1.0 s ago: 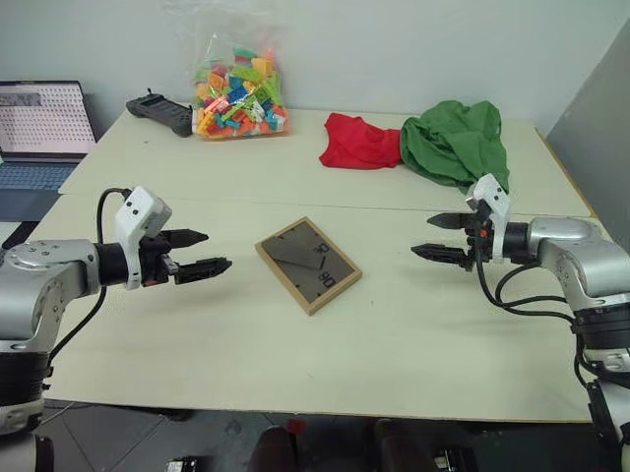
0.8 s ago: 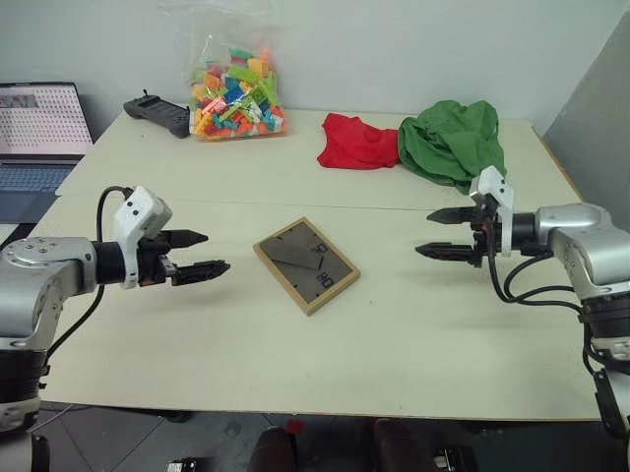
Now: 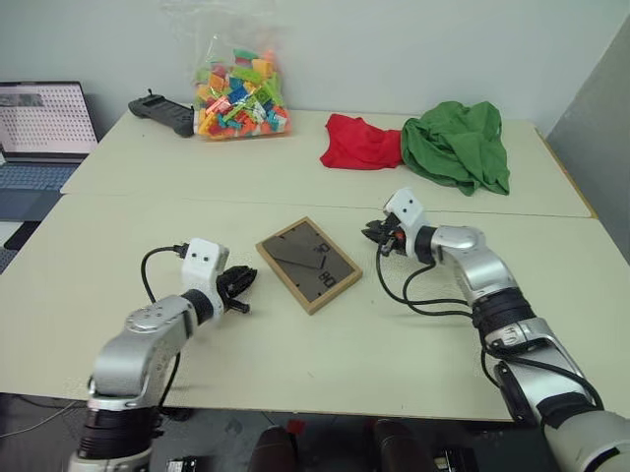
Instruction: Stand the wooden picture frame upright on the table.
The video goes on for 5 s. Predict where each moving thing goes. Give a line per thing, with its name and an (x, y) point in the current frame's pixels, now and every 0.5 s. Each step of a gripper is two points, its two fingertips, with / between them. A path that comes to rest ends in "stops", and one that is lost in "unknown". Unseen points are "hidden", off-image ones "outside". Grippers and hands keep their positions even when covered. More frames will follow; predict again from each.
wooden picture frame: (308, 265) (319, 266) (344, 280) (354, 285) (344, 290) (326, 300) (320, 293) (309, 255) (290, 195) (299, 239) (318, 263)
left gripper: (257, 270)/(252, 278) (281, 265)/(277, 273) (308, 279)/(302, 286) (304, 286)/(298, 291) (318, 296)/(310, 304) (333, 307)/(324, 315) (326, 304)/(319, 310) (310, 276)/(304, 281) (297, 232)/(292, 237) (302, 266)/(297, 270) (315, 289)/(309, 292)
right gripper: (366, 224)/(361, 232) (355, 254)/(356, 258) (376, 272)/(378, 275) (383, 264)/(385, 266) (372, 270)/(375, 274) (358, 277)/(361, 280) (362, 264)/(365, 268) (356, 223)/(353, 234) (329, 167)/(311, 199) (322, 183)/(306, 221) (303, 223)/(293, 271)

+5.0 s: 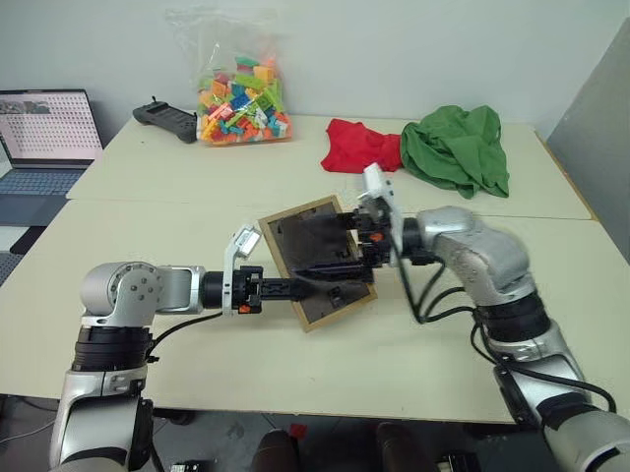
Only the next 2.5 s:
wooden picture frame: (318, 263) (317, 269) (315, 284) (323, 298) (336, 294) (346, 212)
left gripper: (315, 289)/(309, 292) (314, 297)/(308, 299) (305, 312)/(299, 311) (311, 324)/(304, 321) (311, 305)/(300, 310) (266, 246)/(293, 264)
right gripper: (303, 223)/(293, 271) (343, 243)/(346, 285) (365, 208)/(359, 255) (327, 237)/(337, 264) (335, 245)/(341, 253) (356, 236)/(350, 247)

